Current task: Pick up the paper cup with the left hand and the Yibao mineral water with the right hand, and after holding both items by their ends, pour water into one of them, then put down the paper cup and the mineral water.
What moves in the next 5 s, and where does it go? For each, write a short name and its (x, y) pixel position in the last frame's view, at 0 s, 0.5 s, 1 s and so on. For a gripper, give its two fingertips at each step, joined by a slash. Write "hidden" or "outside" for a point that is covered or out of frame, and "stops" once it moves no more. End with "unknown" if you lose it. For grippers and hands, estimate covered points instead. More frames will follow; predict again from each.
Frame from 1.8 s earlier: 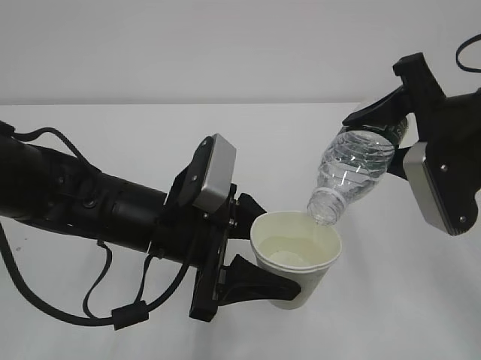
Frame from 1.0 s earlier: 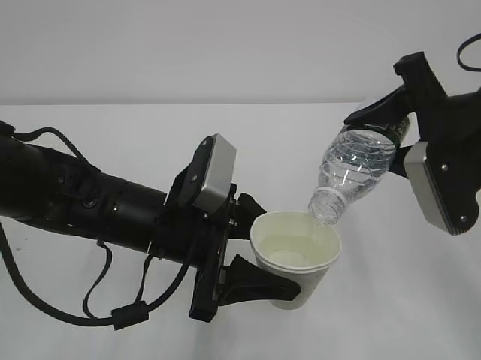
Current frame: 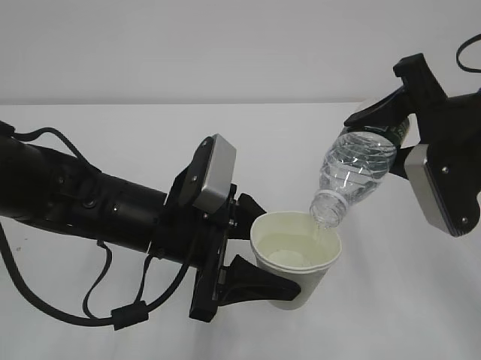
white paper cup: (295, 257) (295, 258) (295, 258) (295, 258) (303, 267) (306, 270) (305, 270) (305, 270) (305, 269) (306, 265) (301, 257)
clear water bottle with green label: (362, 160) (362, 160) (362, 160) (362, 160) (362, 159) (360, 156) (358, 153) (356, 148) (352, 137) (349, 125) (349, 115)
robot's left gripper: (294, 246)/(296, 286) (294, 246)/(296, 286) (294, 246)/(296, 286) (294, 246)/(296, 287) (306, 258)/(306, 301) (306, 258)/(306, 301) (305, 258)/(305, 301) (304, 258)/(305, 301) (304, 258)/(305, 301) (305, 254)/(307, 296) (300, 247)/(304, 287)
robot's right gripper: (365, 157)/(350, 124) (366, 157)/(350, 125) (366, 157)/(350, 125) (366, 157)/(350, 125) (366, 157)/(350, 125) (364, 156)/(349, 123) (363, 157)/(350, 122) (360, 154)/(350, 118) (357, 148)/(351, 109) (355, 141)/(353, 101) (354, 136)/(356, 96)

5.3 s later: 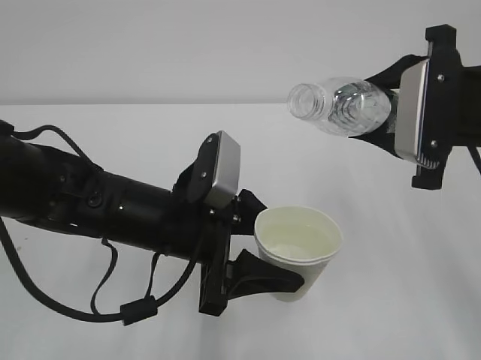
white paper cup: (298, 251) (292, 235) (273, 201) (255, 177) (239, 168) (228, 161) (223, 158) (219, 156) (215, 153) (208, 151) (208, 151)
clear water bottle with green label: (349, 108) (350, 103) (351, 100) (352, 97) (352, 97) (352, 97) (353, 92) (355, 85) (356, 80) (357, 77) (359, 74)
robot's left gripper: (296, 240)/(300, 279) (292, 224)/(298, 263) (271, 189)/(278, 224) (256, 167)/(265, 200) (237, 157)/(246, 186) (231, 153)/(240, 182) (219, 146)/(229, 173) (219, 146)/(229, 173) (214, 143)/(224, 170) (210, 143)/(220, 168) (210, 143)/(220, 169)
robot's right gripper: (355, 133)/(358, 93) (355, 131)/(361, 92) (356, 130)/(363, 91) (357, 128)/(364, 89) (357, 128)/(364, 89) (357, 128)/(364, 89) (357, 128)/(364, 89) (356, 122)/(367, 84) (355, 118)/(369, 81) stops

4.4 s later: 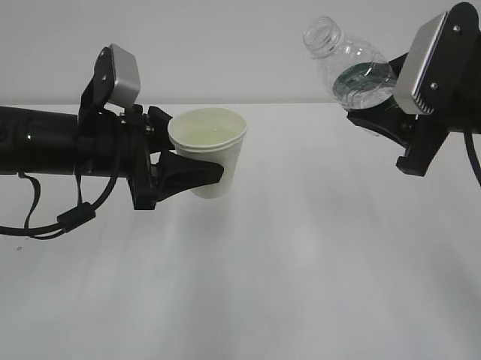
white paper cup: (208, 151) (208, 151) (208, 151) (208, 151) (207, 150) (189, 136) (177, 125) (176, 124) (173, 125) (149, 118) (125, 111)
robot's left gripper: (210, 143)/(220, 168) (210, 143)/(220, 169) (210, 143)/(220, 169) (210, 143)/(220, 169) (210, 143)/(220, 169) (193, 132)/(204, 156) (180, 118)/(192, 141) (179, 118)/(192, 140) (177, 119)/(190, 140) (150, 111)/(165, 129) (126, 105)/(142, 121)
robot's right gripper: (355, 117)/(369, 81) (354, 116)/(370, 81) (353, 115)/(371, 83) (350, 113)/(370, 83) (349, 113)/(369, 84) (347, 118)/(366, 90) stops

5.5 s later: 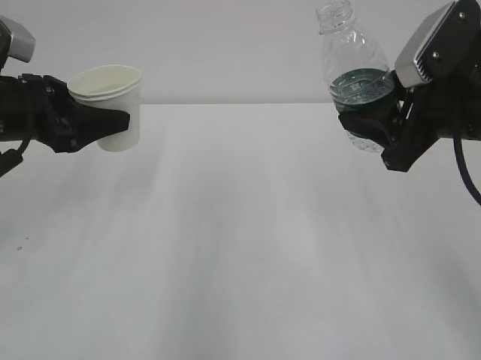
white paper cup: (109, 106) (93, 108) (98, 119) (103, 129) (110, 137) (117, 145) (121, 152) (125, 159) (127, 165) (129, 176) (130, 181)
robot's left gripper: (108, 101)/(124, 116) (94, 102)/(111, 117) (98, 110)/(114, 124) (104, 125)/(119, 138) (110, 126)/(124, 139) (117, 132)/(130, 147) (122, 142)/(134, 157) (127, 153)/(138, 169) (128, 159)/(139, 176) (130, 171)/(141, 187) (130, 174)/(141, 190)

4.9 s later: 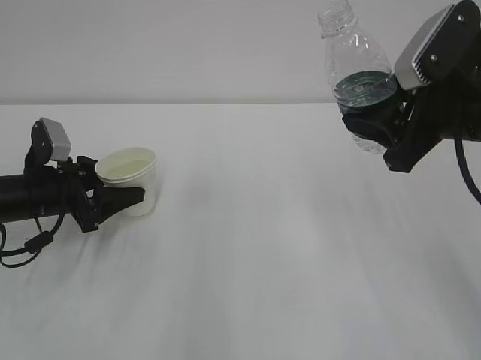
white paper cup: (130, 181) (130, 181) (132, 188) stops
robot's left gripper: (130, 174)/(141, 190) (130, 174)/(141, 190) (131, 182)/(142, 197) (130, 180)/(144, 199) (130, 180)/(145, 202) (130, 181)/(145, 202) (130, 176)/(145, 197) (133, 184)/(146, 205) (119, 185)/(132, 205) (121, 190)/(133, 210) (93, 187)/(107, 204)

